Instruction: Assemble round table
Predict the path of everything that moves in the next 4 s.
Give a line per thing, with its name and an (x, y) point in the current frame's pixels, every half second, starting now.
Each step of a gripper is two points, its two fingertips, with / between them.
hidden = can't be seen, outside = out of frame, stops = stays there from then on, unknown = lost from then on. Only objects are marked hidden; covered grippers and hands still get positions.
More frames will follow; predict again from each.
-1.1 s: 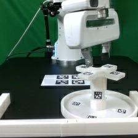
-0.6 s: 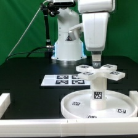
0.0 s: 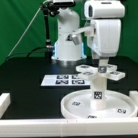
gripper: (102, 71)/(97, 66) (102, 75)/(97, 69) (100, 75)/(97, 70) (98, 75)/(99, 70) (95, 74)/(102, 70) (91, 74)/(105, 71) (90, 73)/(107, 72) (89, 73)/(107, 72) (85, 70)/(111, 69)

